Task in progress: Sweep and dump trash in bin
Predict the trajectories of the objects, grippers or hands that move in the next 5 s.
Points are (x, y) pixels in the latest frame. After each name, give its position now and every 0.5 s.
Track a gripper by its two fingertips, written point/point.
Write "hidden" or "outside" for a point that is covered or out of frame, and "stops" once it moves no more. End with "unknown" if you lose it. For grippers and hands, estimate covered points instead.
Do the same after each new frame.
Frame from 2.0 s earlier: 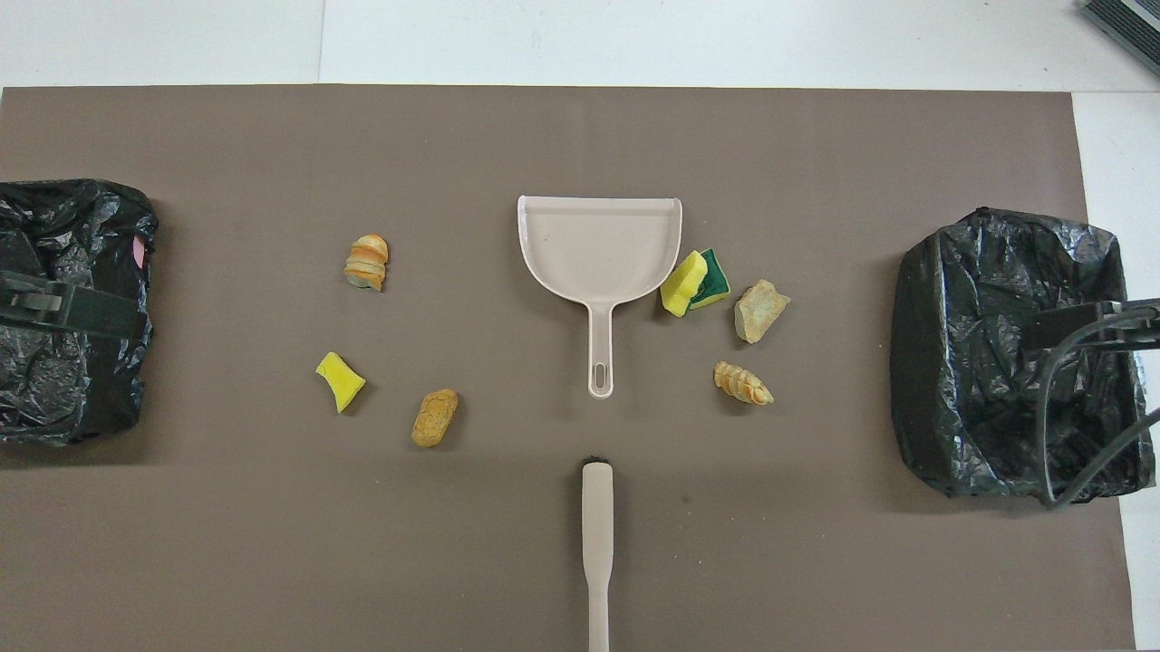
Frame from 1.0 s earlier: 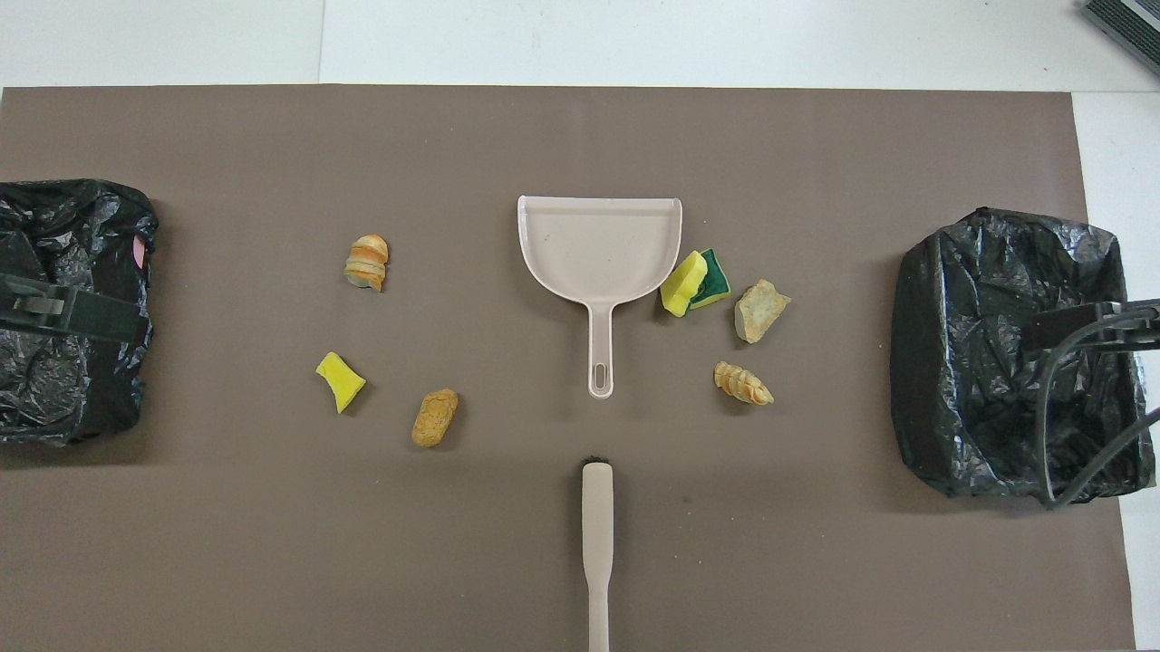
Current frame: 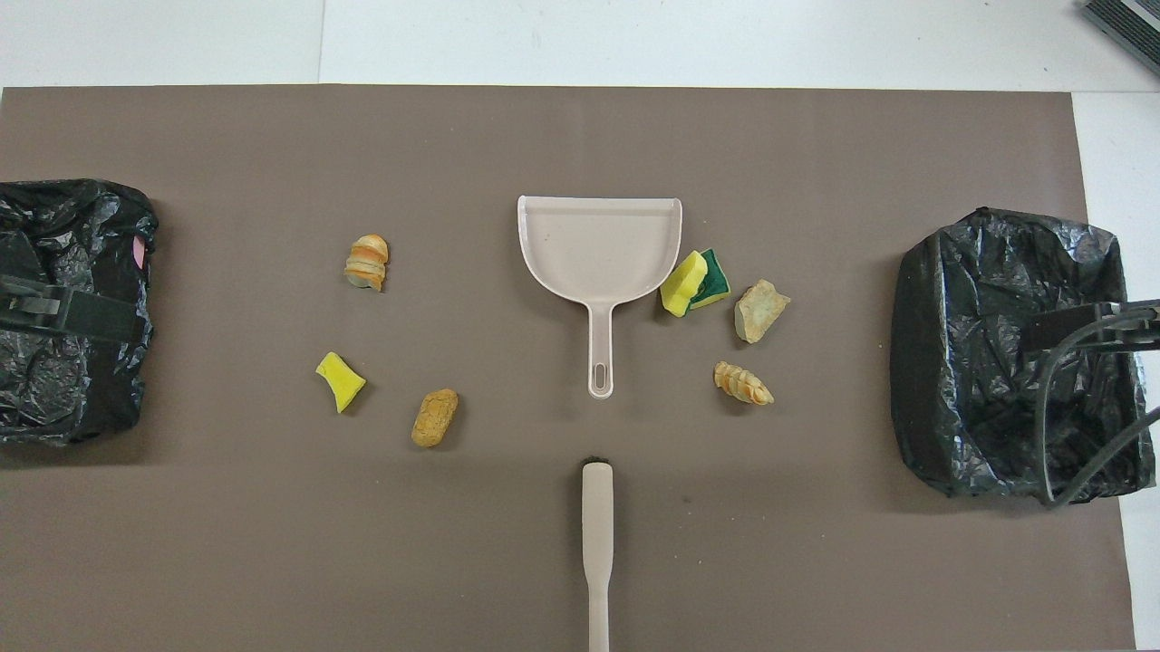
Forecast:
beige hand brush: (596, 558) (596, 558) (596, 558) (596, 558) (596, 558) (596, 558) (596, 558) (596, 558) (591, 556) (557, 541) (482, 499)
robot's left gripper: (131, 328)/(23, 316) (138, 333)/(30, 320) (292, 402)/(192, 382) (483, 495)/(395, 475) (566, 552)/(485, 535) (610, 601)/(536, 586) (628, 629)/(557, 615) (627, 632)/(559, 624) (608, 626)/(585, 624) (560, 601)/(541, 599) (479, 558)/(460, 553)
robot's right gripper: (1132, 336)/(1029, 338) (1132, 337)/(1029, 338) (1132, 337)/(1029, 338) (1121, 343)/(1020, 344) (1067, 345)/(968, 348) (939, 274)/(853, 268) (818, 248)/(742, 240) (726, 280)/(652, 281) (648, 303)/(579, 310) (632, 325)/(567, 332) (633, 343)/(570, 349)

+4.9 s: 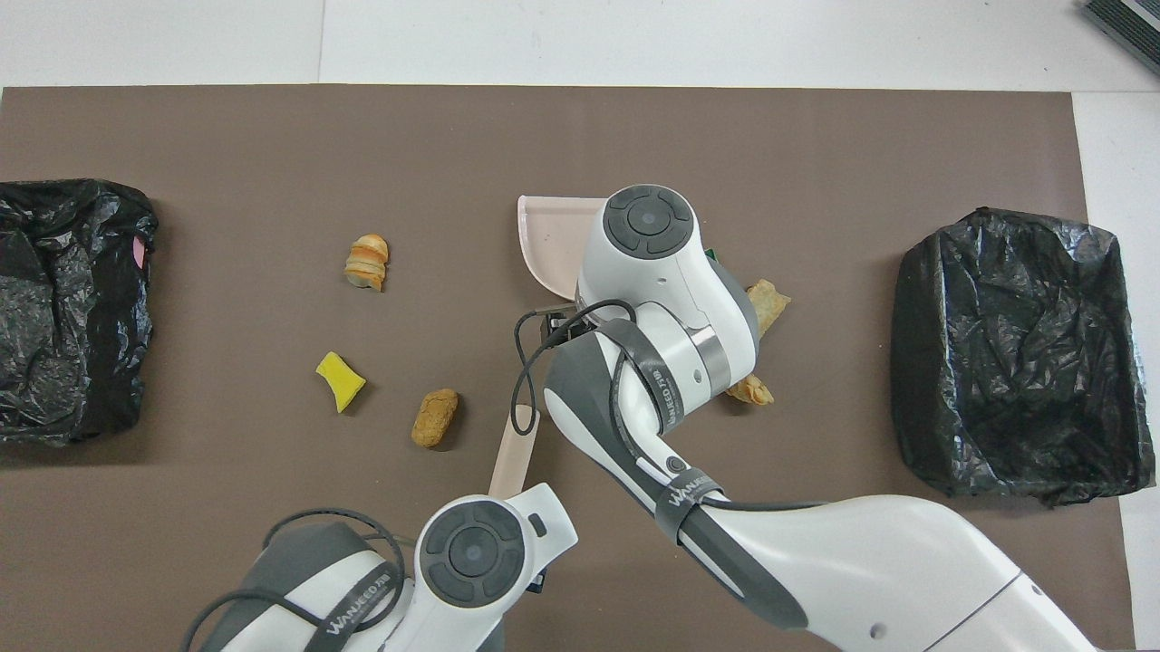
beige dustpan: (600, 268) (598, 270) (583, 245) (577, 264) (571, 322) (551, 355) (532, 371) (517, 373) stops
beige hand brush: (502, 511) (425, 468) (372, 392) (345, 321) (284, 308) (255, 340) (250, 371) (279, 385) (361, 408) (453, 424) (460, 384)
small yellow-green sponge piece: (339, 380) (339, 380) hidden (321, 377) (321, 377) (321, 377) (321, 377) (327, 378) (405, 397) (459, 404) (481, 411)
brown nugget: (435, 417) (426, 411) (372, 356) (376, 347) (376, 348) (375, 348) (375, 348) (375, 348) (420, 356) (501, 379) (523, 384)
robot's left gripper: (497, 568)/(478, 563) (419, 517)/(400, 511) (350, 441)/(333, 433) (331, 373)/(313, 366) (270, 351)/(251, 346) (258, 403)/(238, 402) (229, 413)/(210, 414) (282, 431)/(263, 432) (353, 455)/(334, 452) (458, 480)/(439, 477) (465, 436)/(445, 433)
robot's right gripper: (633, 338)/(567, 345) (621, 354)/(587, 358) (613, 340)/(590, 344) (674, 339)/(653, 355) (689, 364)/(678, 386) (662, 394)/(654, 417) (639, 403)/(632, 426) (624, 403)/(617, 425) stops

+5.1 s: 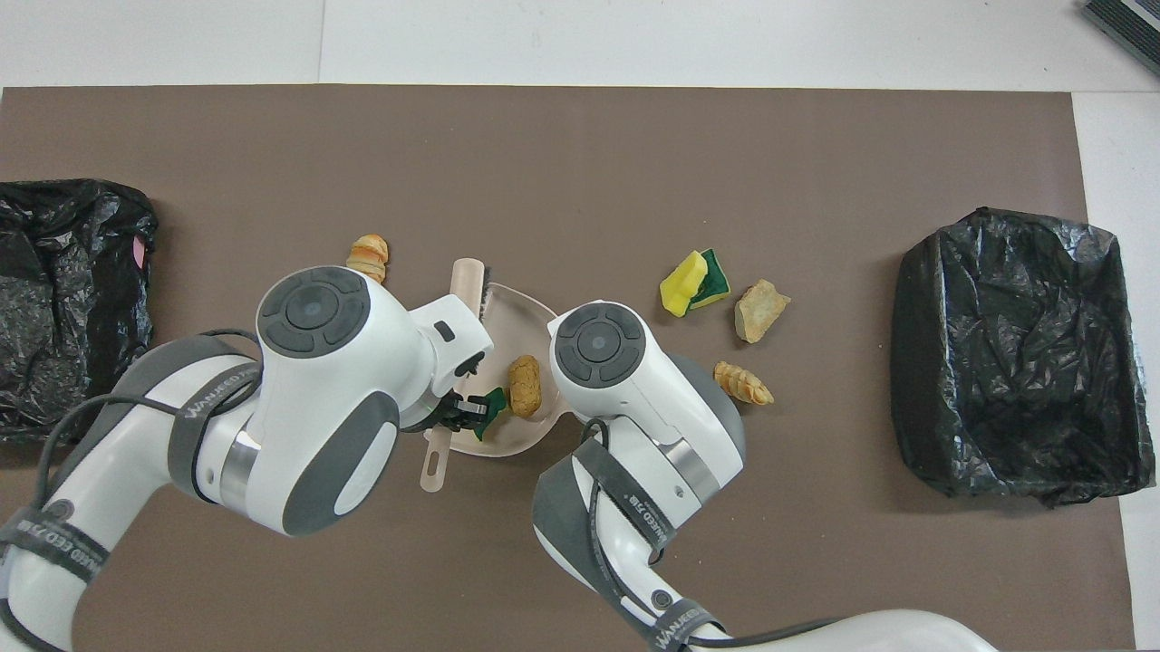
beige dustpan: (517, 375) (517, 375) (517, 375) (517, 374) (518, 373) (520, 373) (522, 370) (545, 349) (605, 306) (693, 272) (848, 256)
beige hand brush: (455, 369) (354, 283) (301, 250) (302, 283) (343, 346) (388, 382) (402, 389) (379, 423) (415, 498) (478, 535) (516, 553)
orange-striped bread piece: (368, 263) (368, 263) (368, 263) (376, 277) (409, 322) (456, 359) (495, 370) (516, 348) (575, 297) (656, 261) (800, 245)
small yellow-green sponge piece: (484, 413) (484, 413) (484, 413) (484, 412) (485, 411) (492, 413) (503, 414) (522, 393) (577, 348) (654, 315) (797, 299)
brown nugget: (524, 384) (524, 384) (524, 384) (524, 384) (525, 384) (532, 384) (544, 381) (567, 362) (632, 319) (716, 290) (866, 278)
robot's left gripper: (455, 419)/(435, 416) (348, 338)/(329, 334) (275, 285)/(258, 279) (275, 328)/(261, 320) (315, 393)/(302, 384) (368, 436)/(356, 428) (402, 433)/(387, 430) (357, 469)/(337, 467) (418, 557)/(396, 558) (508, 600)/(487, 602) (532, 619)/(513, 621)
robot's right gripper: (621, 404)/(613, 426) (621, 404)/(613, 426) (621, 404)/(613, 426) (621, 404)/(613, 426) (622, 403)/(614, 425) (625, 404)/(617, 426) (625, 404)/(617, 426) (644, 390)/(635, 412) (716, 359)/(704, 381) (811, 336)/(794, 358) (934, 328)/(915, 348)

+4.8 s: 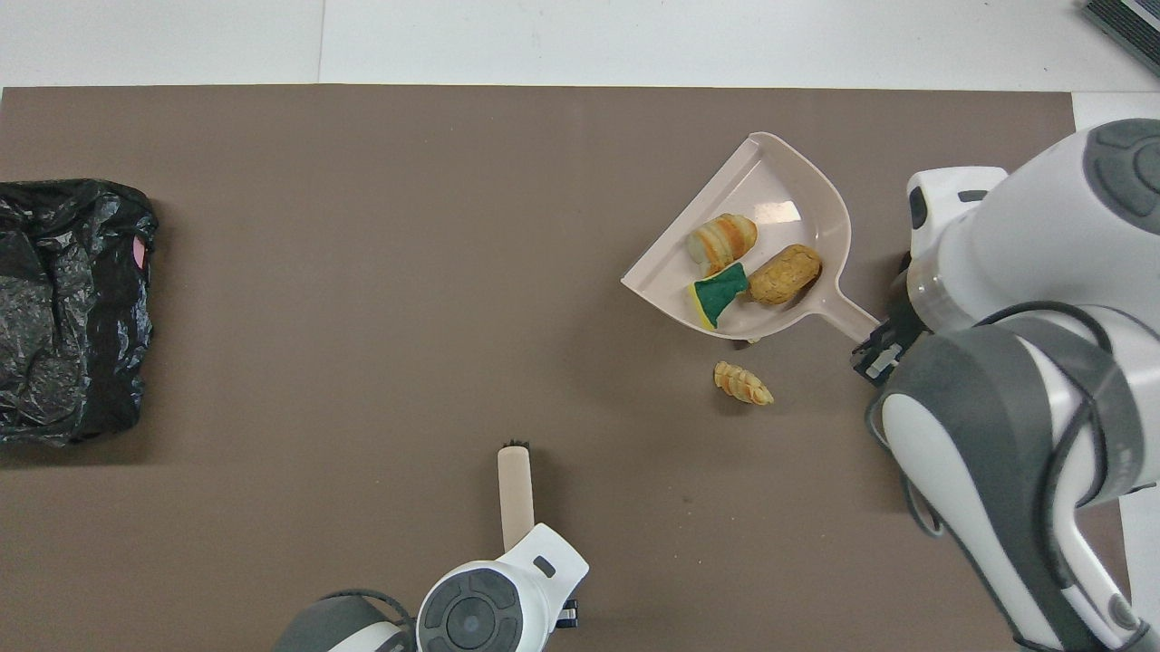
beige dustpan: (767, 252) (957, 261) (1078, 318) (1116, 365) (1122, 360) (1124, 344) hidden hidden (1052, 287) (941, 244) (783, 225)
orange-striped bread piece: (721, 241) (903, 252) (1033, 312) (1018, 343) (989, 344) (988, 344) (988, 344) (988, 344) hidden hidden hidden
small yellow-green sponge piece: (718, 295) (903, 303) (1043, 363) (1076, 415) hidden hidden hidden hidden (1002, 321) hidden hidden
brown nugget: (785, 273) (974, 284) (1108, 338) (1075, 364) (1032, 365) (1026, 366) hidden hidden hidden hidden hidden
robot's left gripper: (534, 612)/(514, 613) (525, 625)/(506, 626) (521, 630)/(502, 631) (526, 633)/(498, 632) (545, 624)/(488, 617) (540, 531)/(471, 516) (451, 418)/(374, 401) (310, 353)/(219, 333) (179, 336)/(76, 315) (171, 341)/(67, 321) (144, 330)/(39, 313)
robot's right gripper: (879, 331)/(861, 353) (1056, 328)/(1037, 349) outside outside outside outside outside outside outside (1051, 351)/(1016, 370) (858, 348)/(826, 356)

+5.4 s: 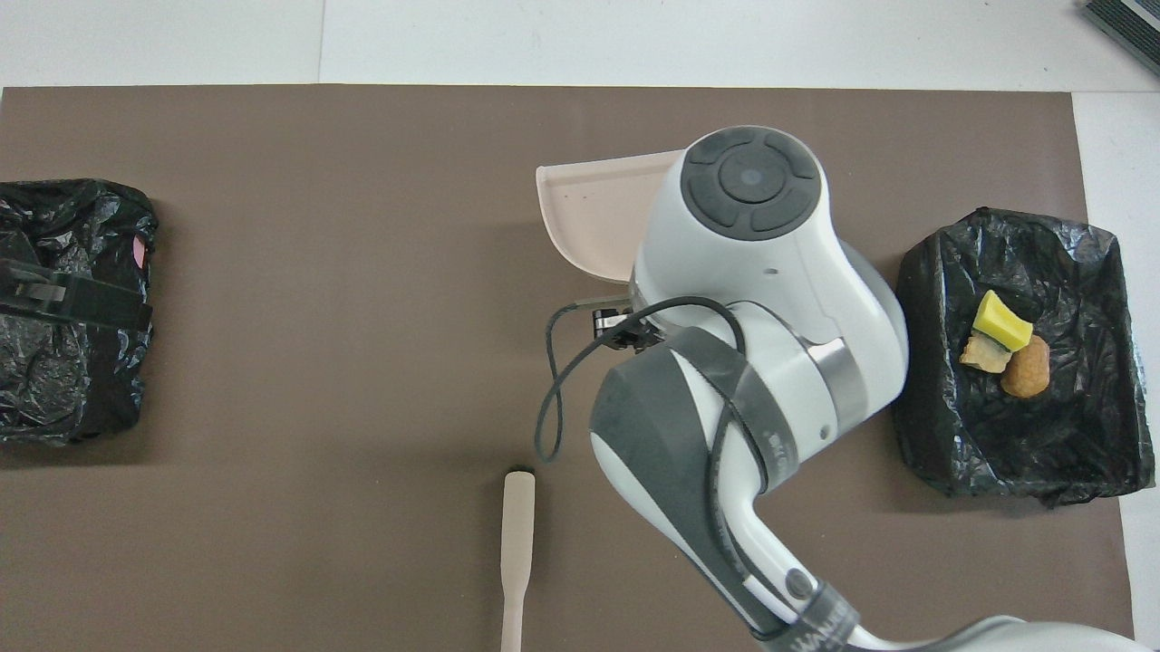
beige dustpan: (629, 232) (537, 253) (512, 262) (509, 263) (509, 263) (509, 263) (509, 263) (509, 263) (509, 263) (509, 259) (503, 249)
beige hand brush: (517, 563) (517, 563) (517, 563) (517, 563) (517, 563) (517, 563) (517, 563) (517, 563) (517, 563) (518, 557) (547, 541)
robot's left gripper: (138, 316)/(32, 300) (132, 316)/(25, 300) (127, 320)/(20, 306) (128, 322)/(21, 307) (181, 317)/(77, 302) (365, 274)/(276, 263) (498, 269)/(421, 268) (539, 301)/(470, 301) (545, 322)/(480, 321) (519, 317)/(495, 316) (487, 315)/(466, 308)
robot's right gripper: (670, 341)/(642, 344) (549, 348)/(524, 348) (524, 354)/(501, 354) (542, 338)/(482, 336) (593, 349)/(517, 347) (581, 511)/(503, 512) (563, 634)/(488, 630) (561, 650)/(490, 646) outside/(494, 650) (521, 637)/(501, 635) (547, 622)/(526, 620)

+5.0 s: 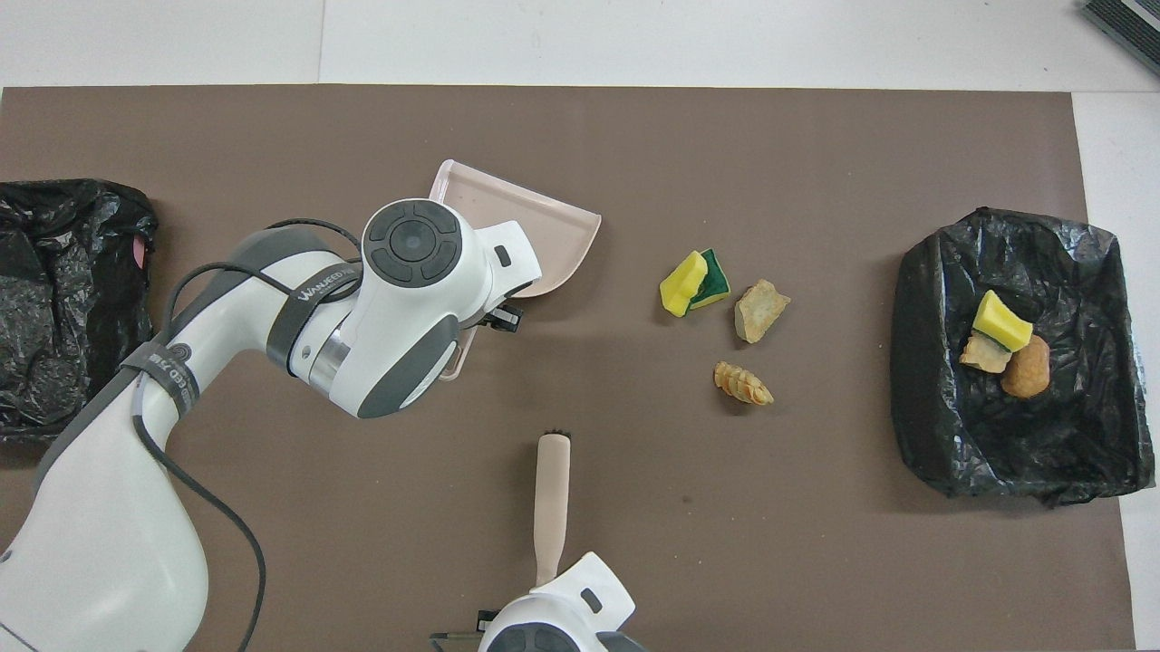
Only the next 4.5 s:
beige dustpan: (502, 248) (506, 243) (519, 261) (534, 300) (550, 337) (551, 358) (545, 359) (537, 354) (532, 352) (541, 360)
beige hand brush: (549, 540) (665, 494) (779, 422) (837, 377) (822, 341) (752, 343) (671, 367) (677, 370) (791, 378) (822, 421)
large yellow-green sponge piece: (694, 283) (694, 283) (694, 283) (694, 283) (694, 283) (668, 284) (594, 291) (560, 300) (554, 301) (563, 309)
pale bread chunk: (761, 310) (761, 310) (761, 310) (761, 310) (756, 311) (711, 322) (624, 346) (595, 354) (595, 352) (606, 360)
robot's left gripper: (484, 314)/(463, 307) (469, 304)/(449, 292) (463, 309)/(450, 291) (461, 332)/(454, 311) (476, 365)/(470, 344) (474, 389)/(469, 367) (468, 389)/(462, 367) stops
robot's right gripper: (552, 621)/(531, 618) (677, 583)/(655, 581) (809, 484)/(786, 486) (867, 438)/(845, 442) (857, 390)/(837, 394) (784, 391)/(764, 395) (705, 421)/(688, 426) (676, 435)/(659, 437) (821, 439)/(798, 441) (863, 496)/(841, 498)

